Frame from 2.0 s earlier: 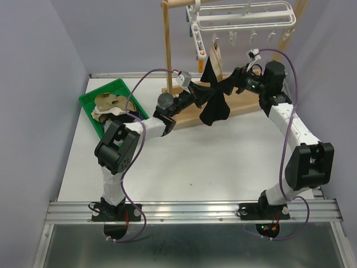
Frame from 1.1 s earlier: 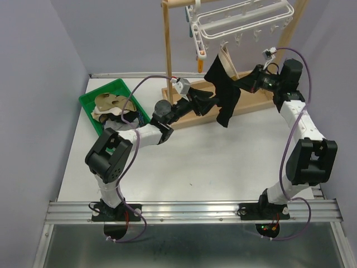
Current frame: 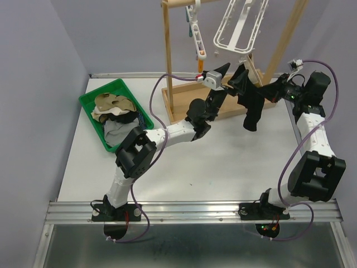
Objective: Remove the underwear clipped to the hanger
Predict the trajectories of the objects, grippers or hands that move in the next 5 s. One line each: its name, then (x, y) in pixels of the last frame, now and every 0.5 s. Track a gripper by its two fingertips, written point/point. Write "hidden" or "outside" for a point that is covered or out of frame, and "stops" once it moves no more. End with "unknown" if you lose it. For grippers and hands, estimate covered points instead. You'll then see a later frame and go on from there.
black underwear with beige waistband: (250, 93) (246, 93) (243, 93) (243, 92) (243, 91) (243, 89) (243, 87) (242, 87) (241, 87) (239, 88) (238, 88)
robot's left gripper: (229, 63)/(247, 69) (236, 75)/(253, 82) (240, 62)/(259, 69) (233, 53)/(253, 58) (232, 47)/(252, 52) (232, 48)/(250, 54) (232, 40)/(250, 45) (235, 44)/(249, 48) (235, 40)/(250, 45) (237, 42)/(247, 45) (240, 42)/(244, 43)
robot's right gripper: (255, 89)/(255, 89) (255, 90)/(255, 90) (248, 90)/(248, 90) (249, 87)/(249, 87) (249, 83)/(250, 83) (250, 80)/(250, 80) (250, 78)/(250, 78) (249, 78)/(249, 78) (247, 78)/(247, 77) (245, 78)/(245, 78) (244, 78)/(244, 78)

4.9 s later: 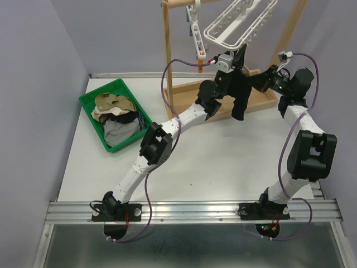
black underwear with beige waistband: (238, 88) (238, 89) (237, 92) (236, 96) (235, 102) (234, 107) (233, 112) (217, 134) (211, 147) (206, 153) (203, 152)
robot's left gripper: (240, 42)/(244, 43) (238, 46)/(242, 47) (237, 43)/(241, 45) (235, 43)/(241, 45) (222, 48)/(242, 54) (214, 64)/(234, 71) (208, 90)/(226, 101) (203, 120)/(215, 136) (199, 136)/(208, 151) (198, 144)/(205, 154) (200, 149)/(200, 149)
robot's right gripper: (244, 78)/(244, 78) (244, 77)/(245, 77) (243, 82)/(244, 82) (243, 84)/(243, 84) (242, 90)/(242, 90) (241, 97)/(241, 97) (234, 104)/(235, 104) (221, 126)/(221, 125) (208, 142)/(208, 140) (208, 142)/(207, 141) (208, 144)/(207, 137)

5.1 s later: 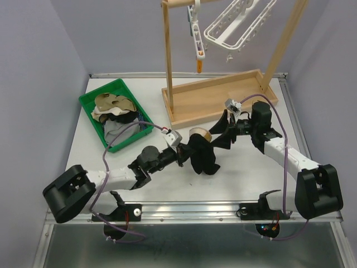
black underwear with beige waistband: (202, 152) (175, 150) (144, 137) (132, 121) (127, 115) stops
robot's left gripper: (196, 147)/(196, 147) (171, 138)/(171, 138) (137, 123)/(137, 123) (116, 104)/(116, 104) (103, 98)/(103, 98) (107, 109)/(114, 104) (97, 93)/(111, 81) (95, 95)/(109, 83) (97, 92)/(112, 81) (102, 93)/(122, 91) (104, 106)/(123, 105)
robot's right gripper: (208, 145)/(207, 133) (210, 139)/(217, 127) (219, 128)/(231, 118) (220, 129)/(232, 119) (220, 130)/(232, 119) (221, 127)/(234, 117) (223, 127)/(236, 116) (223, 127)/(236, 117) (224, 127)/(238, 117) (241, 111)/(260, 109) (269, 101)/(289, 107)

